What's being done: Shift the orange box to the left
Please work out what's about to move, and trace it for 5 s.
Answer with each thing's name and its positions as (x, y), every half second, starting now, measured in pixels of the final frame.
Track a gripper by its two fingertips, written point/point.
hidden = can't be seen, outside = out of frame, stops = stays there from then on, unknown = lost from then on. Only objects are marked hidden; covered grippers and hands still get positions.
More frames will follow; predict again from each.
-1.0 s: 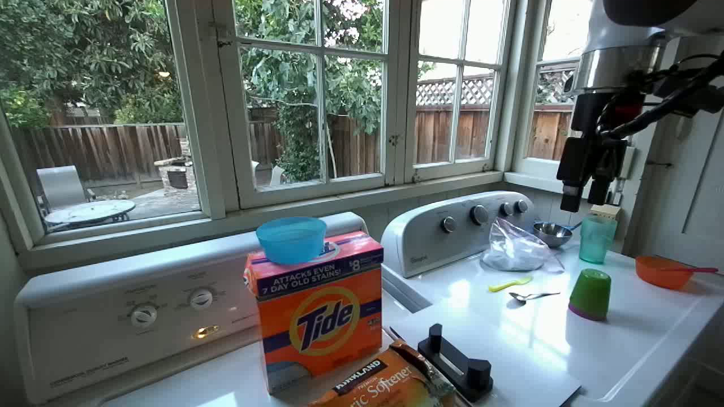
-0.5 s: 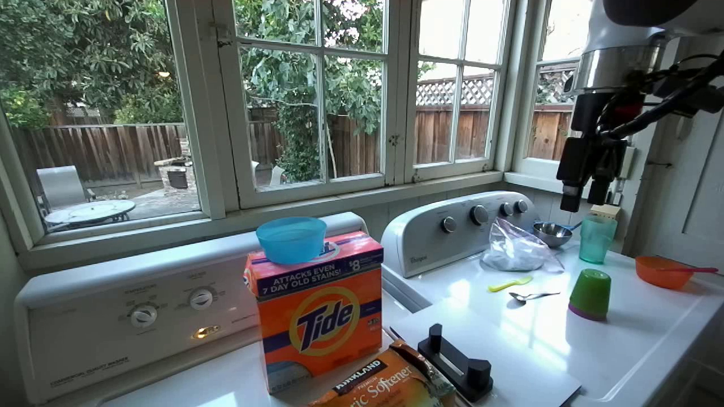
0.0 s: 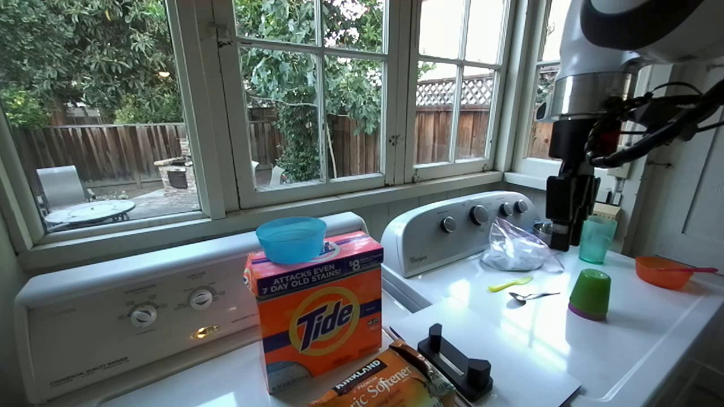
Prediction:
orange Kirkland fabric softener box: (382, 389) (382, 389) (382, 389) (382, 389) (382, 389) (382, 389) (382, 389) (370, 396) (348, 406) hidden hidden
gripper: (570, 245)/(559, 250) (531, 265)/(531, 265) (508, 276)/(508, 276) (494, 289)/(493, 289) (462, 337)/(461, 337) (452, 349)/(452, 349) (443, 356)/(443, 356) (423, 400)/(422, 400) outside outside outside

